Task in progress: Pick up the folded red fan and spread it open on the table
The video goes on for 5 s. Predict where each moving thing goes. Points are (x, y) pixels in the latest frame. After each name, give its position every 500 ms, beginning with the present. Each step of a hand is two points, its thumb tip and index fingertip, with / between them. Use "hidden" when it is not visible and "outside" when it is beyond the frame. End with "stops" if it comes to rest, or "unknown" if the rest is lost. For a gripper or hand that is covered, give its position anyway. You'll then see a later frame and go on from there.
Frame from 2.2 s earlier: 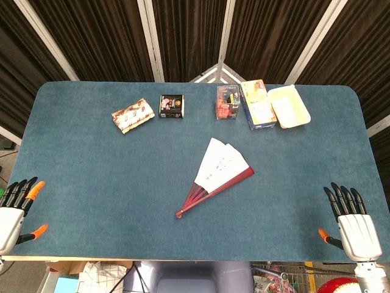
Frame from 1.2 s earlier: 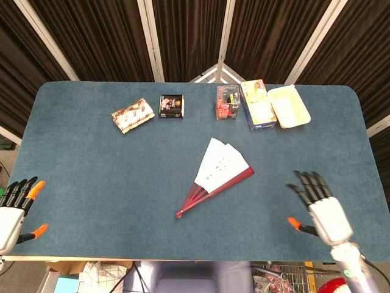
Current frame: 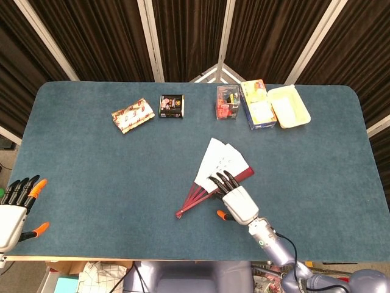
red folding fan: (218, 173) (218, 173) (218, 173) (218, 173) (218, 173) (217, 174) (211, 169) (202, 161) (192, 153) (189, 159) (189, 160)
left robot hand: (49, 223)/(46, 180) (49, 222)/(46, 179) (49, 221)/(46, 179) (49, 221)/(46, 178) (49, 221)/(46, 178) (49, 221)/(46, 178) (49, 221)/(46, 178) (57, 208)/(55, 164) (81, 175)/(84, 134) (117, 149)/(126, 123) (142, 152)/(151, 134)
right robot hand: (218, 212)/(213, 197) (209, 210)/(205, 196) (203, 207)/(201, 198) (200, 205)/(199, 197) (200, 204)/(199, 196) (200, 202)/(199, 196) (196, 185)/(197, 180) (189, 165)/(192, 160) (179, 156)/(182, 151) (176, 162)/(179, 156) (175, 161)/(179, 156)

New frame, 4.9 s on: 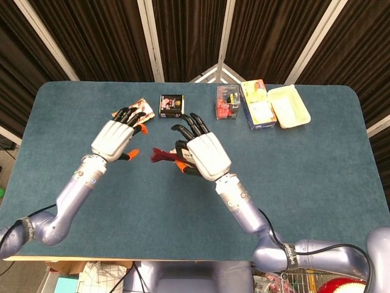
red folding fan: (190, 159) (183, 164) (176, 169) (175, 169) (178, 162) (184, 151) (198, 142) (207, 148) (211, 156) (220, 169) (234, 184)
left robot hand: (138, 150)/(146, 133) (152, 157)/(163, 139) (157, 164)/(166, 146) (161, 168)/(165, 154) (152, 161)/(155, 152) (139, 151)/(140, 145) (127, 147)/(127, 141) (124, 152)/(124, 146) (124, 159)/(124, 153) (119, 166)/(118, 162) (112, 175)/(112, 168)
right robot hand: (176, 161)/(180, 156) (170, 162)/(174, 158) (165, 163)/(170, 160) (163, 162)/(168, 159) (177, 161)/(180, 156) (199, 159)/(200, 153) (228, 157)/(230, 152) (243, 168)/(246, 164) (249, 180)/(252, 175) (254, 193)/(255, 188) (259, 211)/(258, 205)

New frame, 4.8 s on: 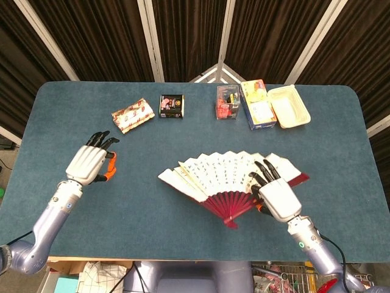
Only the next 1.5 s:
red folding fan: (232, 181) (236, 189) (233, 192) (233, 192)
left robot hand: (115, 170)/(110, 171) (108, 183)/(115, 163) (99, 184)/(107, 145) (82, 195)/(85, 150)
right robot hand: (257, 204)/(257, 198) (263, 223)/(260, 216) (272, 231)/(250, 197) (279, 226)/(266, 189)

